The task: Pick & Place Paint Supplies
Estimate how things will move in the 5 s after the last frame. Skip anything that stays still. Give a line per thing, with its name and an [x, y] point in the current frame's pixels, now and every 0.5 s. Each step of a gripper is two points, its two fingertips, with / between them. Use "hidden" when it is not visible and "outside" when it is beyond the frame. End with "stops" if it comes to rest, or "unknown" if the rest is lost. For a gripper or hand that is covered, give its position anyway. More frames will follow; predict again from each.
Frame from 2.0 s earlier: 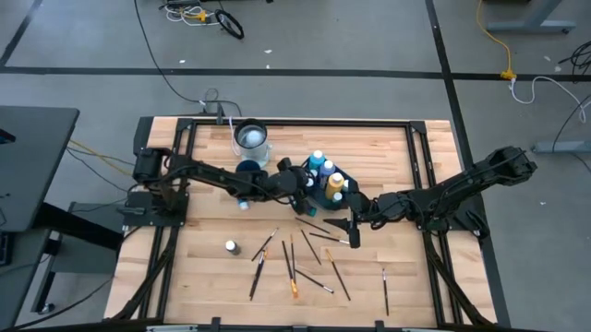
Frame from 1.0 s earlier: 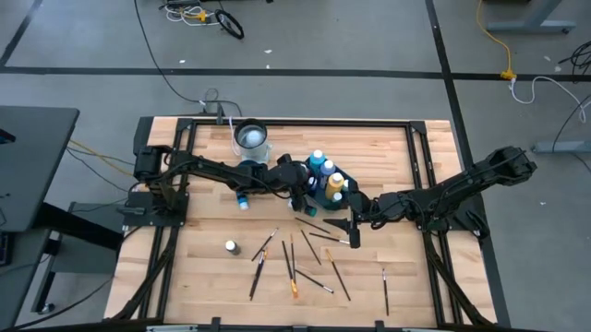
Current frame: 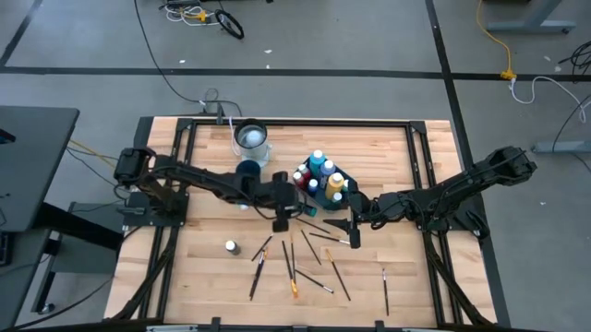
green paint bottle: [307, 208] [307, 208] [307, 209] [308, 211] [309, 212] [311, 205] [313, 195] [315, 189] [320, 195] [326, 196] [326, 198]
robot's left gripper: [298, 199]/[298, 210] [291, 202]/[291, 212] [293, 197]/[294, 207] [294, 205]/[293, 214] [295, 210]/[294, 217] [304, 196]/[301, 202] [314, 191]/[308, 192] [315, 182]/[309, 181] [322, 191]/[315, 188] [333, 197]/[326, 196] [322, 175]/[320, 183]
robot's right gripper: [323, 220]/[323, 208] [323, 220]/[323, 208] [323, 220]/[324, 208] [323, 220]/[324, 208] [323, 220]/[324, 208] [328, 232]/[326, 220] [335, 234]/[331, 222] [333, 229]/[330, 217] stops

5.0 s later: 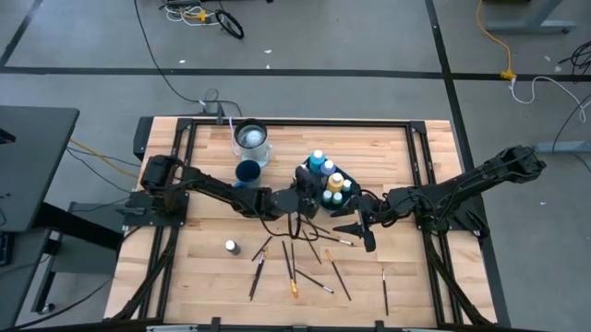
black paint bottle: [234, 248] [234, 248] [234, 248] [234, 248] [234, 248] [234, 248] [234, 248] [236, 246] [239, 242] [256, 232] [283, 222]
robot's left gripper: [322, 175]/[320, 183] [296, 182]/[297, 197] [277, 197]/[275, 212] [245, 203]/[243, 218] [237, 232]/[231, 245] [236, 234]/[230, 246] [234, 237]/[227, 249] [238, 240]/[232, 252] [241, 240]/[237, 248] [253, 231]/[250, 240] [289, 210]/[289, 220]
robot's right gripper: [333, 229]/[330, 216] [332, 229]/[330, 216] [332, 229]/[330, 216] [332, 229]/[330, 216] [332, 229]/[330, 216] [332, 221]/[329, 208] [330, 198]/[333, 185] [330, 198]/[333, 185] [330, 198]/[333, 185] [324, 201]/[326, 187] [294, 224]/[294, 207]

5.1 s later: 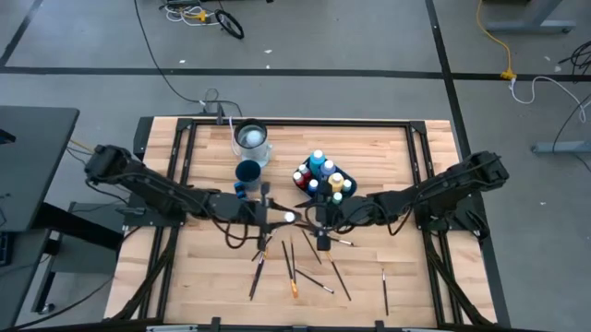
black paint bottle: [290, 220] [299, 218] [301, 209] [302, 207] [303, 204] stops
robot's left gripper: [295, 212]/[294, 221] [305, 208]/[305, 219] [300, 200]/[301, 212] [289, 205]/[290, 214] [300, 201]/[302, 211] [306, 200]/[308, 219] [309, 197]/[310, 212] stops
robot's right gripper: [294, 225]/[295, 207] [295, 223]/[296, 209] [296, 214]/[298, 204] [291, 208]/[294, 198] [293, 207]/[296, 196] [296, 207]/[299, 197] [294, 206]/[296, 195] [296, 206]/[298, 191] [301, 203]/[303, 193] stops

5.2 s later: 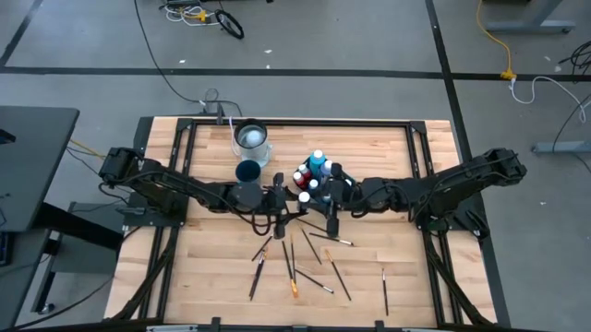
black paint bottle: [304, 201] [311, 196] [309, 196] [313, 191] [315, 191] [316, 191] hidden [321, 194] stops
robot's left gripper: [307, 200]/[308, 212] [297, 188]/[301, 202] [297, 189]/[301, 202] [297, 189]/[301, 202] [297, 189]/[301, 202] [297, 189]/[301, 202] [297, 189]/[301, 202] [267, 188]/[270, 202] [236, 190]/[245, 198] [232, 199]/[242, 202] [240, 201]/[249, 203]
robot's right gripper: [301, 203]/[302, 195] [308, 195]/[311, 188] [304, 192]/[308, 186] [307, 189]/[311, 183] [311, 192]/[314, 185] [311, 192]/[316, 183] [305, 195]/[309, 185] [304, 216]/[305, 205] [302, 219]/[303, 208] [302, 219]/[303, 208] [299, 214]/[299, 202]

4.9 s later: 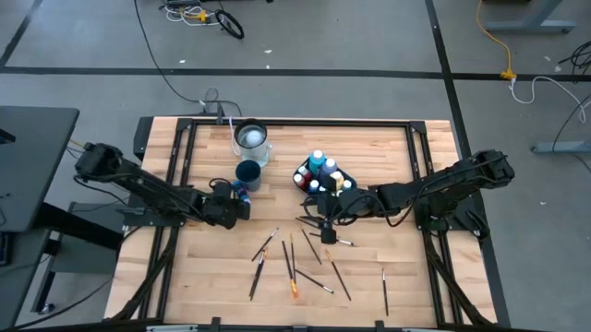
light blue paint bottle: [241, 193] [241, 191] [241, 191] [241, 191] [241, 190] [240, 189] [237, 188] [236, 189] [237, 189] [238, 190] [256, 207]
blue cup: [248, 174] [248, 174] [248, 174] [251, 173] [256, 171] stops
robot's left gripper: [239, 201]/[249, 204] [238, 203]/[248, 206] [244, 202]/[250, 213] [247, 201]/[250, 214] [249, 194]/[248, 206] [247, 197]/[246, 209] [246, 199]/[248, 211] [218, 191]/[226, 200] [226, 188]/[233, 199] [226, 191]/[232, 200] [245, 210]/[247, 216]

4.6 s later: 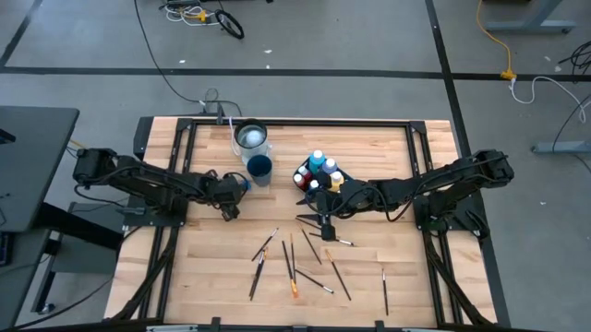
light blue paint bottle: [238, 190] [260, 211] [281, 205] [293, 201] [294, 206] [295, 211] [301, 220] [314, 216] [316, 211] [314, 208] [312, 204]
robot's left gripper: [228, 193]/[232, 200] [250, 213]/[252, 220] [273, 212]/[276, 217] [285, 213]/[287, 217] [287, 214]/[290, 218] [289, 215]/[291, 219] [296, 208]/[295, 214] [299, 202]/[296, 214] [308, 203]/[304, 220] [311, 204]/[307, 221] [310, 198]/[309, 208]
robot's right gripper: [297, 215]/[297, 204] [297, 216]/[296, 204] [293, 231]/[290, 219] [292, 220]/[289, 209] [290, 209]/[288, 199] [291, 206]/[290, 200] [298, 218]/[297, 211] [310, 215]/[311, 207] [310, 213]/[311, 205] [309, 212]/[309, 203] [307, 209]/[308, 200]

